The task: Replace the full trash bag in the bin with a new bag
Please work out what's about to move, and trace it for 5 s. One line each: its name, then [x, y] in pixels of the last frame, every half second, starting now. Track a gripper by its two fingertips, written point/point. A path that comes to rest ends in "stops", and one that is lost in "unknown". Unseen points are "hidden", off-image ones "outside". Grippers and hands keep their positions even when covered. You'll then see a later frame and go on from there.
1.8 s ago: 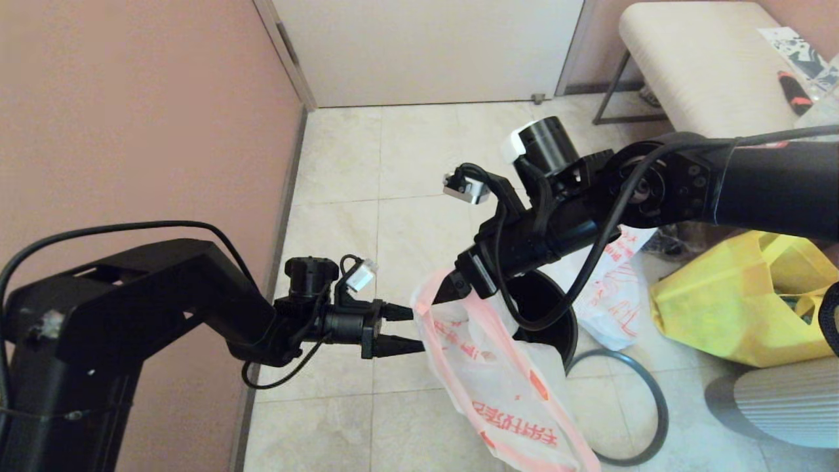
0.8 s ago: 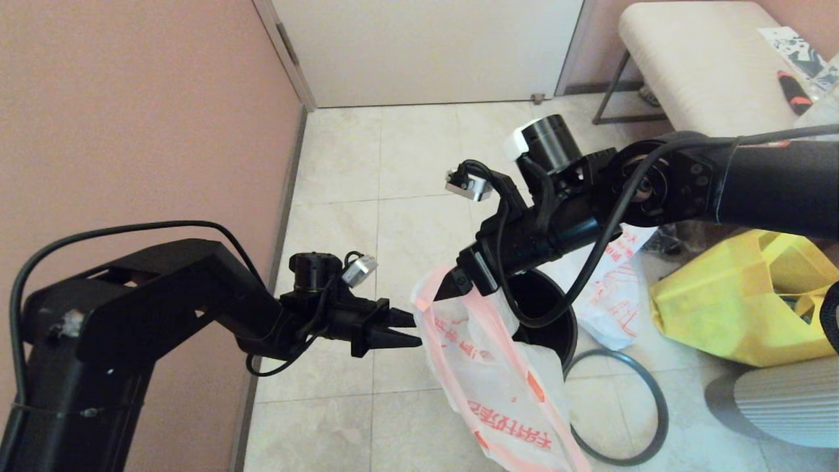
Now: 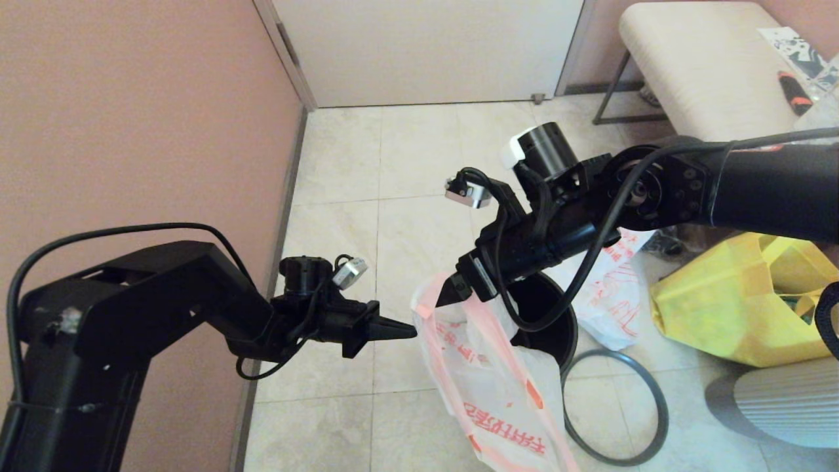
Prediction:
robot's left gripper: [417, 331]/[417, 331] [405, 322]/[405, 323] [363, 260]/[362, 260] [312, 221]/[313, 221] [337, 291]/[338, 291] [361, 306]/[362, 306] [355, 288]/[374, 297] [346, 295]/[389, 320] [349, 303]/[396, 332] [343, 292]/[391, 315] [333, 297]/[379, 305]
robot's right gripper: [415, 301]/[457, 273] [427, 321]/[469, 292] [417, 326]/[459, 294] [392, 325]/[443, 289] [400, 307]/[450, 276] [409, 295]/[457, 266] [410, 305]/[455, 274] [414, 311]/[457, 278] [421, 326]/[460, 293] [422, 325]/[463, 293] [420, 318]/[464, 292]

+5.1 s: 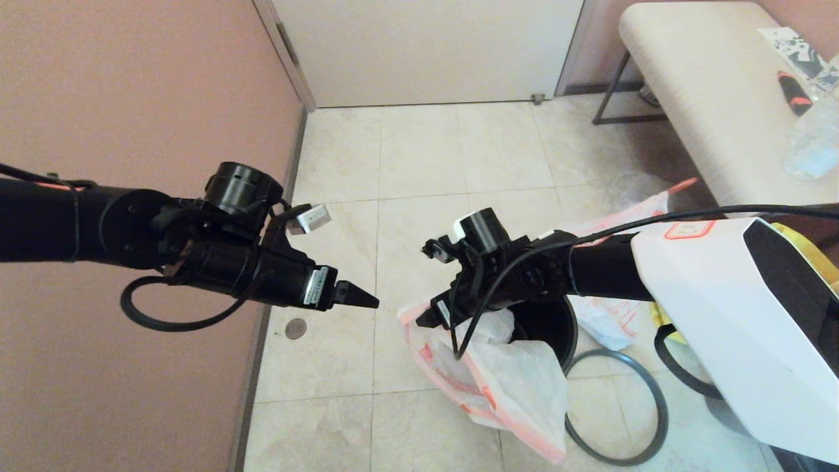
white plastic bag with red print: [496, 375] [494, 365] [492, 365] [488, 366] [481, 361] [479, 361] [480, 356] [483, 353] [482, 353] stops
robot's left gripper: [331, 298]/[376, 305] [350, 317]/[389, 322] [406, 319]/[436, 319] [401, 315]/[439, 318] [408, 308]/[429, 310] [417, 302]/[417, 302] [423, 304]/[424, 304] [438, 303]/[438, 303] [438, 299]/[439, 299] stops
robot's right gripper: [421, 317]/[466, 291] [422, 300]/[469, 277] [413, 294]/[462, 270] [412, 293]/[461, 268] [414, 295]/[463, 270] [430, 314]/[481, 289] [465, 336]/[515, 314] [530, 331]/[567, 321] [511, 363]/[512, 363] [481, 391]/[505, 380] [462, 386]/[506, 363]

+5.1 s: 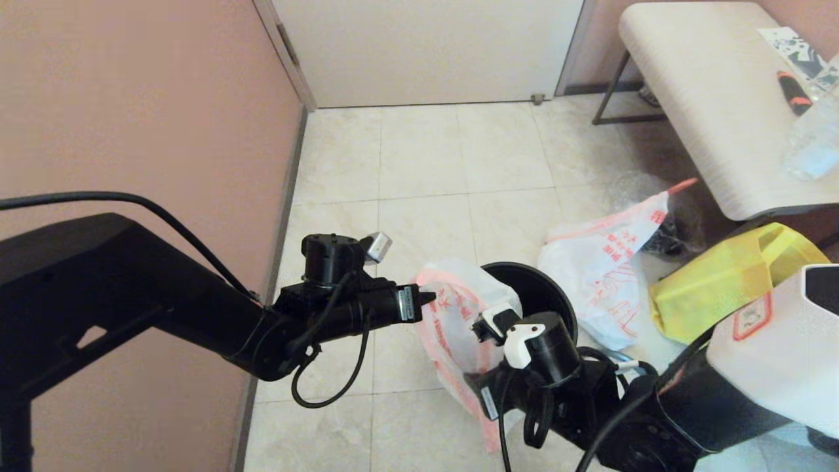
white plastic bag with red print: [476, 349] [486, 346] [498, 329] [510, 310] [513, 305] [525, 311] [537, 312] [536, 312] [534, 313] [530, 314] [527, 315]
robot's left gripper: [433, 295]/[434, 295] [429, 286]/[430, 286] [437, 296]/[438, 296] [432, 315]/[432, 315] [437, 321]/[437, 321] stops
robot's right gripper: [469, 371]/[505, 352] [528, 334]/[529, 333] [563, 263]/[564, 263] [544, 248]/[545, 248] [528, 260]/[554, 252] [547, 273]/[589, 262] [566, 244]/[606, 247] [590, 226]/[619, 246] [594, 295]/[647, 324] [578, 348]/[633, 384] [562, 352]/[610, 386]

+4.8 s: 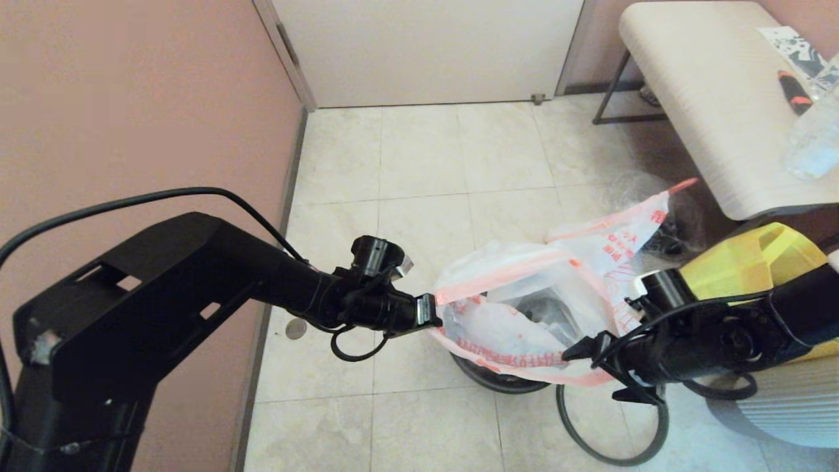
white plastic bag with red print: [528, 315] [525, 315] [521, 321] [515, 337] [510, 343] [507, 328] [503, 314] [500, 305] [496, 304] [492, 301] [492, 294]
black round trash bin: [511, 328] [511, 328] [511, 328] [511, 328] [509, 327] [504, 314] [494, 299] [491, 294] [488, 292] stops
robot's left gripper: [440, 323]/[441, 323] [439, 323]/[440, 322] [437, 321]/[437, 320] [435, 340]/[435, 340] [441, 367]/[441, 367] [436, 351]/[437, 351] [437, 338]/[446, 337] [420, 334]/[451, 329] [414, 347]/[457, 339] [430, 342]/[477, 327] [437, 319]/[481, 301]
robot's right gripper: [566, 356]/[617, 391] [571, 360]/[603, 382] [593, 378]/[594, 378] [580, 378]/[581, 379] [573, 382]/[574, 382] [575, 344]/[576, 344] [564, 319]/[572, 321] [557, 329]/[594, 337] [548, 324]/[594, 335] [542, 316]/[591, 328] [538, 316]/[589, 329]

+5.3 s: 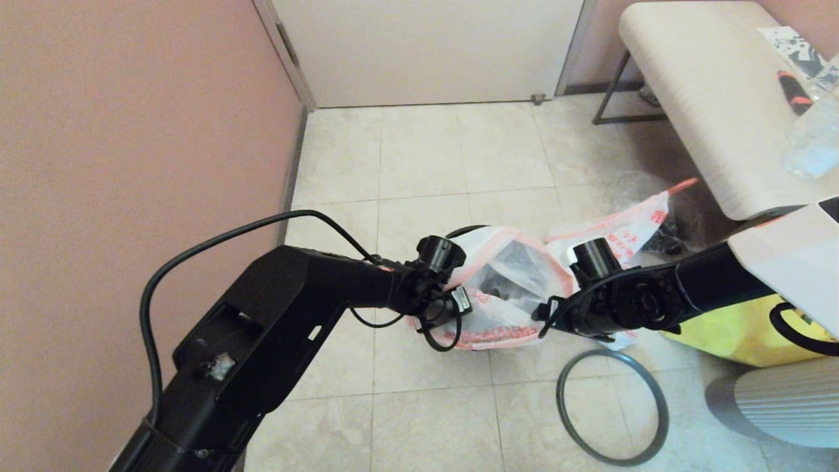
white plastic bag with red print: [493, 290] [495, 293] [496, 295] [464, 275] [444, 255] stops
black round trash bin: [486, 287] [506, 304] [503, 303] [471, 289] [455, 272] [455, 269] stops
robot's left gripper: [439, 320]/[470, 307] [450, 319]/[455, 317] [447, 319]/[453, 317] [416, 301]/[422, 298] [404, 287]/[409, 283] stops
robot's right gripper: [537, 314]/[589, 327] [539, 314]/[590, 331] [543, 313]/[595, 334] [516, 293]/[567, 311] [480, 249]/[530, 273] [459, 265]/[506, 286] [477, 277]/[507, 288] [497, 294]/[498, 295] [507, 301]/[508, 301] [506, 301]/[508, 302] [488, 271]/[519, 282]

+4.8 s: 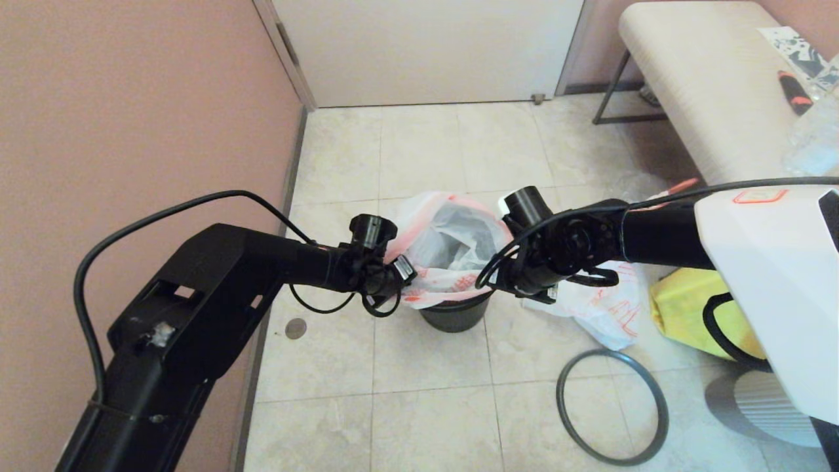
white plastic bag with red print: [448, 250] [448, 252] [448, 252] [447, 252] [444, 257] [442, 268] [445, 268] [447, 268] stops
robot's right gripper: [497, 282]/[519, 289] [478, 262]/[515, 274] [487, 270]/[504, 275] [499, 279]/[500, 279] [498, 297]/[499, 298] [501, 318]/[502, 318] [516, 307]/[517, 307] [528, 299]/[529, 299] [521, 310]/[522, 310] [505, 283]/[505, 283] [512, 271]/[513, 272]

